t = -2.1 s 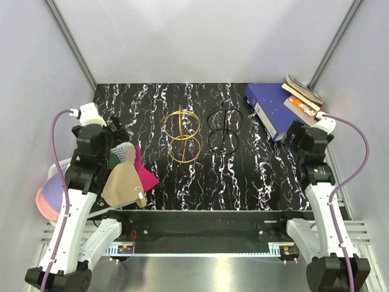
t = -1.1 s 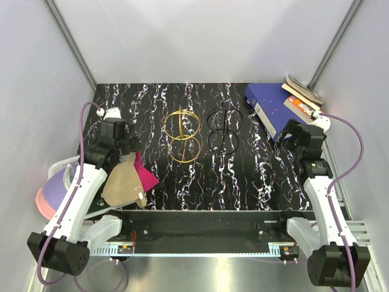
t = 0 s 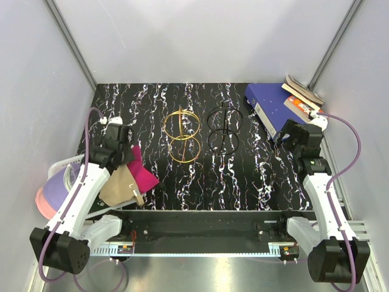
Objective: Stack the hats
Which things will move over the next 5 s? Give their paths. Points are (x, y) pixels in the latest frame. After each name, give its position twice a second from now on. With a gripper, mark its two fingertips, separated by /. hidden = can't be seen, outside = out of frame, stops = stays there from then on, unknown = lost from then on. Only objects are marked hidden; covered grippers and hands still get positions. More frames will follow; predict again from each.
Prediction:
magenta cap: (136, 172) (145, 167) (151, 168) (152, 168) (152, 168) (154, 167) (158, 158) (157, 158) (186, 132) (207, 115) (212, 109)
robot's left gripper: (125, 157)/(129, 156) (110, 152)/(110, 152) (101, 154)/(103, 154) (86, 130)/(114, 127) (139, 152)/(160, 157) (150, 165)/(153, 166) (147, 149)/(147, 149) (147, 147)/(147, 147) (180, 119)/(180, 119) (197, 101)/(197, 101) (199, 100)/(199, 100)
robot's right gripper: (279, 133)/(298, 142) (277, 132)/(295, 141) (275, 131)/(292, 140) (275, 130)/(292, 139) (276, 130)/(294, 139) (276, 134)/(294, 144) (279, 123)/(297, 132) (271, 94)/(289, 101) (228, 81)/(239, 85) (219, 95)/(226, 102) (218, 95)/(218, 95)

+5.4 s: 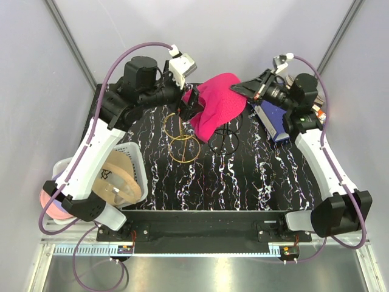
magenta cap: (216, 105) (224, 106) (229, 109) (229, 120) (230, 123) (231, 124) (230, 125) (228, 126) stops
robot's left gripper: (188, 89)/(204, 107) (169, 96)/(189, 109) (176, 92)/(196, 102) (193, 99)/(211, 106) (203, 103)/(219, 108) (203, 109)/(219, 114) (201, 112)/(218, 117) (202, 110)/(218, 115) (204, 99)/(220, 105) (144, 91)/(167, 91) (85, 152)/(110, 142)
robot's right gripper: (230, 87)/(230, 87) (240, 90)/(240, 90) (246, 92)/(246, 92) (250, 106)/(250, 106) (252, 109)/(252, 109) (253, 113)/(254, 114) (254, 112)/(263, 122) (265, 113)/(277, 123) (266, 113)/(279, 123) (268, 107)/(282, 117) (268, 102)/(281, 112)

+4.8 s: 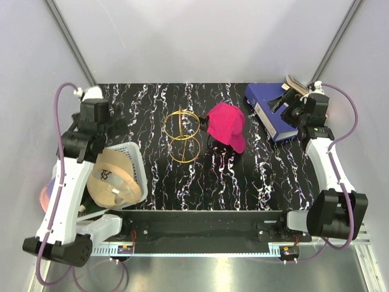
tan cap: (114, 179) (114, 179) (112, 170) (116, 143) (143, 118) (183, 103) (185, 98) (187, 90) (228, 59) (252, 66) (267, 72)
robot's left gripper: (97, 132)/(122, 125) (76, 173)/(101, 161) (90, 164)/(90, 164) (90, 135)/(90, 135) (138, 98)/(138, 98) (176, 84)/(176, 85) (190, 86)/(190, 86) (187, 73)/(204, 96) (193, 76)/(214, 97) (208, 97)/(228, 110) (206, 109)/(224, 116)
robot's right gripper: (268, 103)/(282, 113) (267, 101)/(280, 111) (268, 90)/(282, 100) (230, 62)/(245, 68) (202, 58)/(213, 71) (194, 55)/(204, 72) (192, 69)/(199, 80) (205, 79)/(205, 79) (253, 51)/(253, 51) (292, 63)/(292, 63) (291, 66)/(291, 66)

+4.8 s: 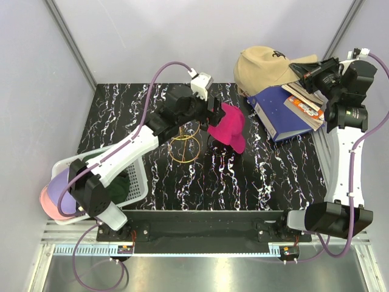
tan cap: (268, 71) (256, 78) (237, 97) (234, 112) (233, 116) (233, 121) (232, 126) stops
robot's left gripper: (206, 104)/(225, 113) (199, 107)/(217, 112) (194, 96)/(213, 100) (199, 97)/(217, 101) (200, 98)/(218, 102) (200, 98)/(218, 102) (200, 100)/(218, 105) (203, 108)/(220, 115) (207, 115)/(223, 124) (192, 98)/(213, 107) (96, 149)/(118, 138)
robot's right gripper: (292, 65)/(292, 65) (277, 69)/(277, 69) (258, 97)/(258, 97) (255, 112)/(255, 112) (256, 115)/(256, 115) (254, 124)/(254, 124) (252, 129)/(252, 129) (253, 129)/(261, 138) (257, 135)/(269, 145) (276, 118)/(290, 129) (284, 89)/(298, 102)

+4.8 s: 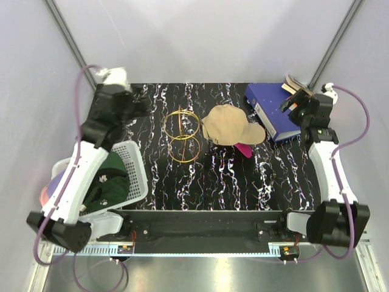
dark green cap: (102, 183) (102, 183) (102, 183) (104, 181) (113, 169) (141, 142) (167, 142) (184, 150) (184, 149) (184, 143) (202, 120)
robot's left gripper: (120, 107)/(144, 104) (99, 171)/(119, 158) (113, 168)/(122, 163) (114, 163)/(115, 163) (116, 151)/(116, 151) (134, 128)/(134, 128) (165, 128)/(165, 128) (174, 135)/(174, 135) (177, 129)/(177, 129) (177, 117)/(180, 125) (147, 86)/(165, 94)
robot's right gripper: (282, 103)/(297, 115) (283, 85)/(296, 97) (281, 85)/(293, 98) (282, 74)/(294, 87) (279, 57)/(291, 68) (232, 51)/(241, 51) (206, 89)/(205, 80) (199, 114)/(193, 105) (197, 124)/(193, 120) (193, 123)/(193, 123) (222, 84)/(222, 84)

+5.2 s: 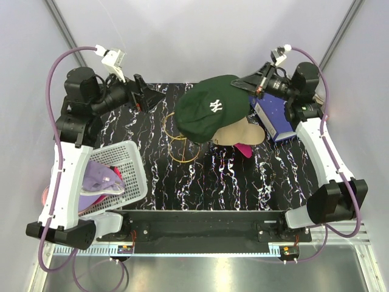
dark green cap: (212, 108) (225, 110) (234, 113) (236, 120) (238, 125) (240, 127) (241, 127) (239, 128) (235, 129) stops
robot's left gripper: (147, 87)/(165, 93) (147, 88)/(166, 94) (158, 91)/(175, 98) (182, 99)/(198, 108) (200, 102)/(216, 109) (209, 116)/(223, 122) (213, 123)/(226, 128) (214, 122)/(226, 128) (216, 111)/(230, 118) (108, 119)/(132, 111) (83, 184)/(97, 165)
robot's right gripper: (232, 83)/(232, 83) (258, 86)/(258, 86) (261, 101)/(261, 101) (265, 112)/(265, 112) (265, 119)/(265, 119) (266, 123)/(266, 123) (270, 122)/(271, 129) (280, 108)/(285, 116) (264, 125)/(268, 134) (279, 98)/(286, 108) (277, 95)/(283, 105)

